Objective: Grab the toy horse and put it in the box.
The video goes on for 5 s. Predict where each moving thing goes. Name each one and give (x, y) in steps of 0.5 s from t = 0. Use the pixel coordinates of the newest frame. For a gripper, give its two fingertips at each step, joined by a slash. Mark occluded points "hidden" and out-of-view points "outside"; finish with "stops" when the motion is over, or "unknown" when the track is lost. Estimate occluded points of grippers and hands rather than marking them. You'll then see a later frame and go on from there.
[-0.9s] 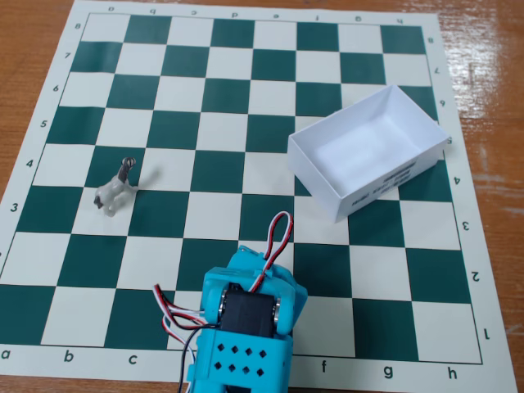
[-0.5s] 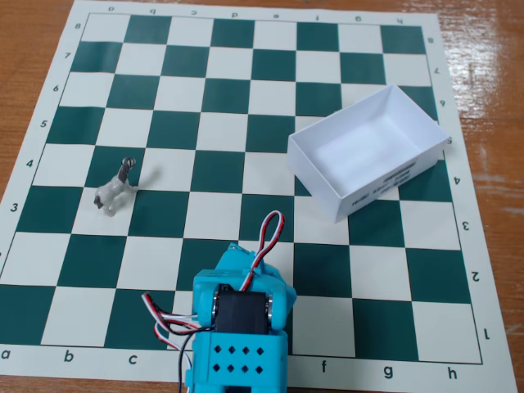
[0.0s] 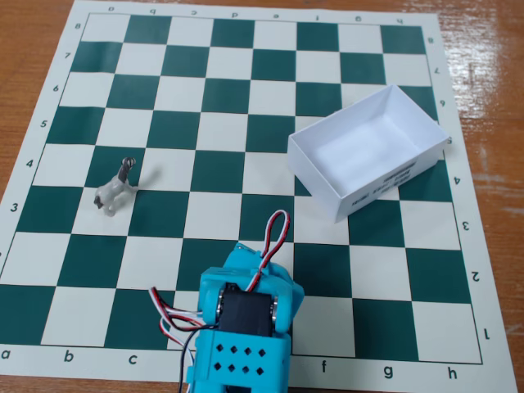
gripper: outside outside outside (223, 365)/(223, 365) (198, 316)/(197, 283) (175, 284)/(173, 242) (170, 288)/(169, 252) (165, 282)/(164, 250) (161, 279)/(161, 275) (188, 268)/(189, 264) (258, 256)/(260, 253)

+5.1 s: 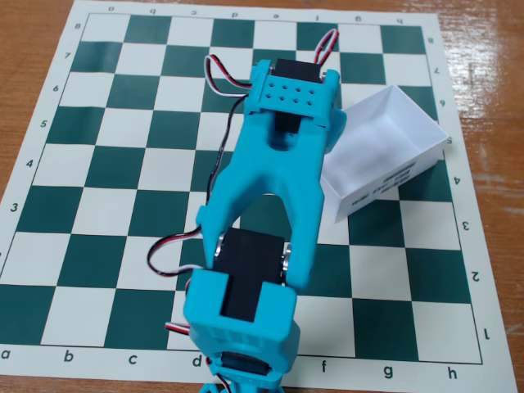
gripper: (268, 255)/(270, 252) (301, 234)/(303, 231) (328, 216)/(330, 213) (341, 187)/(354, 166) (330, 200)/(343, 177) (310, 235)/(315, 227) (251, 327)/(251, 327) outside outside outside outside

